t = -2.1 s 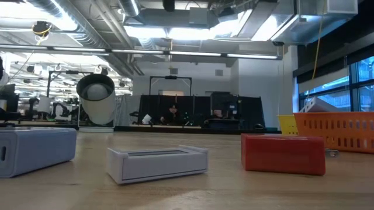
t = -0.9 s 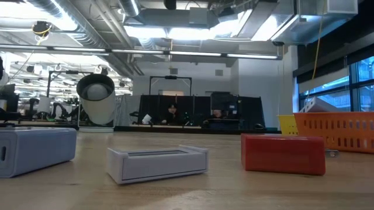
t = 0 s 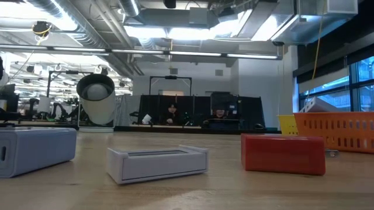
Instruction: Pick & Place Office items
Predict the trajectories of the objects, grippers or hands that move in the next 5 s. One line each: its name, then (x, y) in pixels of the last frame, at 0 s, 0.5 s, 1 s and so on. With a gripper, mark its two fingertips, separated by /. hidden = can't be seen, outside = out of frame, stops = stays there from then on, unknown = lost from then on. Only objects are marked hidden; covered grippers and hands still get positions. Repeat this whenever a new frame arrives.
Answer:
pink charger: hidden hidden (260, 9) (345, 70) (367, 97) hidden hidden hidden hidden hidden hidden
blue-gray multiport charger: (32, 151) (32, 151) (32, 151) (32, 151) (32, 151) (32, 151) (32, 151) (32, 151) (56, 148) (110, 138) (125, 133)
robot's left gripper: outside outside outside (212, 4)/outside (212, 5)/outside (210, 14)/outside (126, 47)/(104, 10) (28, 131)/(23, 109) (67, 140)/(56, 146) (115, 115)/(132, 110) (117, 127)/(142, 125)
robot's right gripper: outside outside outside/(256, 10) (352, 68)/(349, 76) outside outside/(373, 101) (355, 71)/(344, 84) (349, 70)/(338, 83) (338, 72)/(332, 85) (326, 68)/(325, 83) (325, 67)/(321, 82)

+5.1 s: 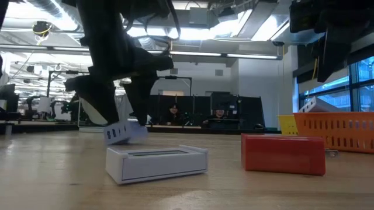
blue-gray multiport charger: (126, 132) (145, 109) (164, 85) (184, 59) (201, 30) (213, 24) (218, 25) (244, 33) (302, 54) (333, 81) (324, 100)
robot's left gripper: (118, 128)/(143, 126) (111, 137)/(136, 138) (126, 137)/(145, 137) (185, 60)/(197, 57) (200, 34)/(210, 34) (218, 23)/(227, 21) (217, 25)/(227, 23) (214, 25)/(228, 21) (212, 29)/(228, 21) (209, 33)/(226, 23) (210, 29)/(227, 18)
robot's right gripper: (326, 67)/(320, 82) (327, 67)/(319, 81) (324, 68)/(316, 81) (266, 47)/(271, 64) (219, 5)/(229, 34) (209, 10)/(221, 40) (212, 20)/(217, 32) (227, 27)/(231, 36) (308, 53)/(311, 61) (329, 86)/(331, 88) (323, 106)/(326, 105)

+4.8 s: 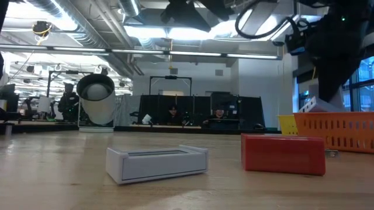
blue-gray multiport charger: (326, 99) (321, 102) (317, 106) (316, 106) (316, 106) (316, 106) hidden hidden (316, 106) stops
red charger: (283, 154) (283, 154) (283, 154) (283, 154) (283, 154) (283, 154) (281, 153) (278, 142) (230, 1) hidden hidden
robot's left gripper: (210, 31)/(227, 20) (211, 28)/(228, 16) (200, 44)/(216, 26) (140, 56)/(147, 39) (82, 34)/(77, 5) (85, 23)/outside (87, 23)/outside (89, 23)/outside (118, 36)/(133, 18) (150, 52)/(168, 44) (179, 56)/(199, 46)
robot's right gripper: (322, 103)/(324, 102) (324, 106)/(326, 105) (335, 89)/(336, 90) (294, 29)/(296, 53) (305, 27)/(277, 77) (274, 110)/(246, 114) (267, 165)/(254, 156) (261, 152)/(258, 153) (215, 3)/(225, 15) outside outside

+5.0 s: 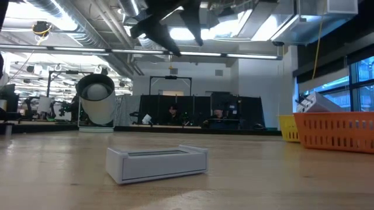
red charger: hidden (352, 67) (359, 86) (369, 111) stops
small white box: (157, 164) (157, 164) (157, 164) (157, 164) (157, 164) (157, 164) (157, 164) (157, 164) (159, 163) (162, 159) (181, 81)
robot's left gripper: (179, 56)/(199, 46) (187, 56)/(207, 46) (188, 57)/(207, 47) (189, 56)/(208, 43) (187, 43)/(201, 18) (158, 49)/(165, 15) (155, 88)/(161, 74) (153, 134)/(165, 143) (142, 159)/(153, 176) (149, 162)/(156, 171) (180, 85)/(188, 83)
robot's right gripper: outside (310, 47)/(310, 50) (364, 99)/(363, 101) (370, 111)/(368, 111) (358, 94)/(354, 96) (311, 56)/(310, 63) (301, 56)/(302, 63) (301, 56)/(302, 63) (303, 56)/(303, 63) (304, 56)/(303, 63) (300, 58)/(300, 63)

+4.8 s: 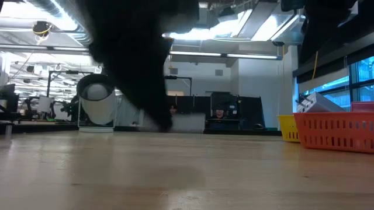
small white box: (172, 122) (195, 20) (207, 5) (208, 15) (209, 22) (211, 20) (213, 19) (217, 20) (229, 30) (241, 41) (265, 58)
robot's left gripper: (157, 130)/(163, 133) (189, 35)/(196, 31) (206, 13)/(213, 8) (208, 30)/(213, 26) (207, 34)/(212, 31) (206, 32)/(211, 30) (209, 28)/(214, 26) (209, 28)/(214, 26) (209, 28)/(214, 26) (203, 27)/(212, 25) (183, 33)/(196, 31)
robot's right gripper: (302, 57)/(301, 63) (292, 45)/(294, 56) outside/(269, 20) outside/(267, 16) (250, 11)/(261, 25) (225, 6)/(235, 26) (211, 9)/(220, 30) (212, 13)/(218, 25) (214, 17)/(217, 23) (218, 21)/(220, 26) (256, 55)/(259, 58)

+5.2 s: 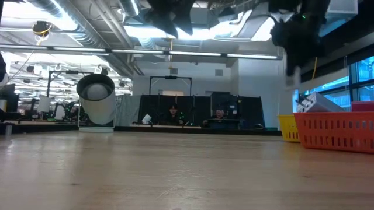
robot's left gripper: (179, 37)/(192, 36) (177, 42)/(191, 38) (180, 42)/(194, 35) outside outside outside outside (105, 17)/outside (108, 38)/(104, 17) (107, 58)/(107, 41) (106, 61)/(107, 45)
robot's right gripper: (284, 73)/(287, 74) (315, 103)/(319, 103) (308, 103)/(316, 104) (275, 46)/(283, 50) (273, 21)/(277, 28) (278, 34)/(280, 41) (286, 43)/(289, 54) (294, 31)/(294, 46) (300, 31)/(298, 47) (300, 39)/(297, 54) (289, 43)/(285, 58)

